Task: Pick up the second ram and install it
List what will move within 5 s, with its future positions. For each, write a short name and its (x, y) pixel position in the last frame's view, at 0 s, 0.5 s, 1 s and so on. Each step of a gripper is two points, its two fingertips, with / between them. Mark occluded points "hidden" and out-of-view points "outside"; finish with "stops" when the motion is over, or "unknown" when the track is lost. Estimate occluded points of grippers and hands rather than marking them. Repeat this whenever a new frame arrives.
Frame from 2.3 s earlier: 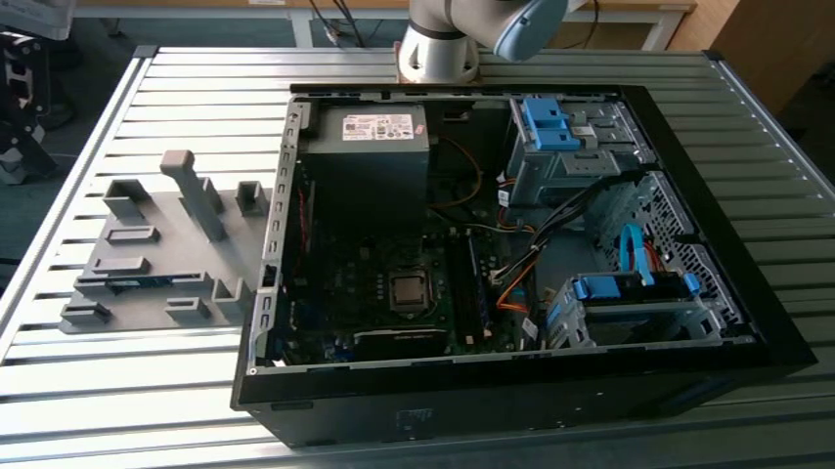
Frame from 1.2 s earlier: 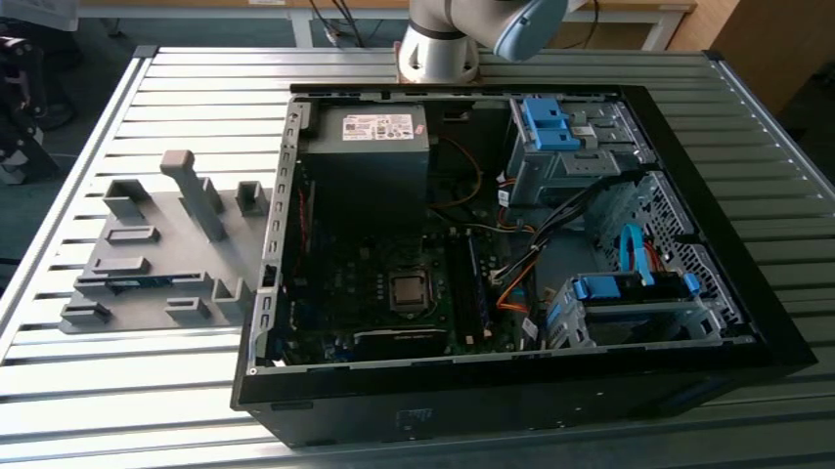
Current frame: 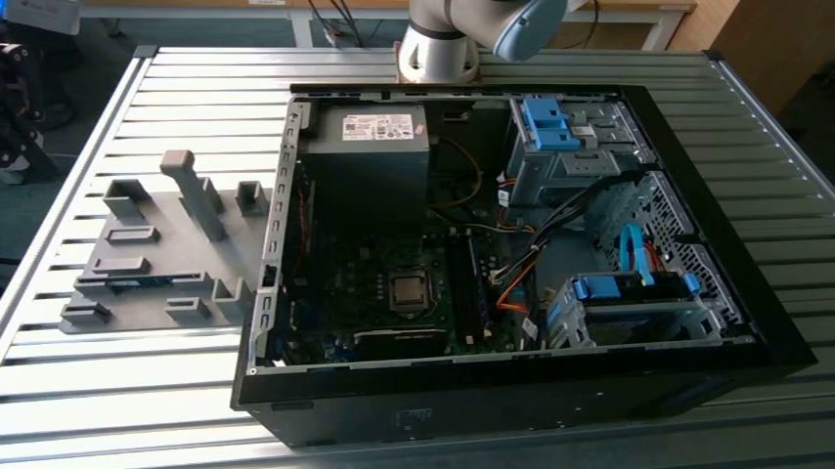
gripper: (48, 177)/(48, 178) (57, 176)/(48, 191) (64, 177)/(49, 203) (70, 181)/(53, 212) (76, 187)/(59, 217) (79, 196)/(63, 227) (83, 203)/(67, 234) (87, 211)/(71, 242) (91, 219)/(76, 250) (96, 224)/(81, 254) (100, 231)/(88, 256)

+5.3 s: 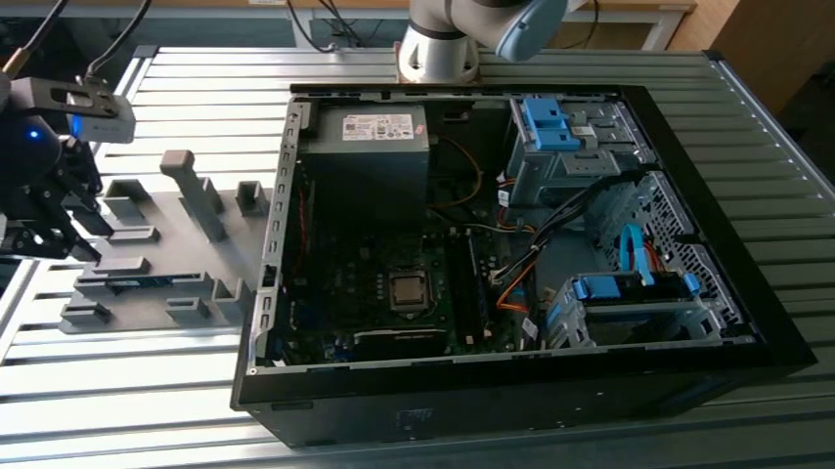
gripper: (102, 234)/(91, 258) (107, 238)/(97, 260) (113, 250)/(106, 267) (117, 254)/(110, 271) (120, 258)/(113, 274) (122, 261)/(116, 278) (124, 265)/(118, 282) (127, 268)/(122, 285) (131, 271)/(125, 288) (133, 274)/(128, 289) (134, 278)/(130, 288)

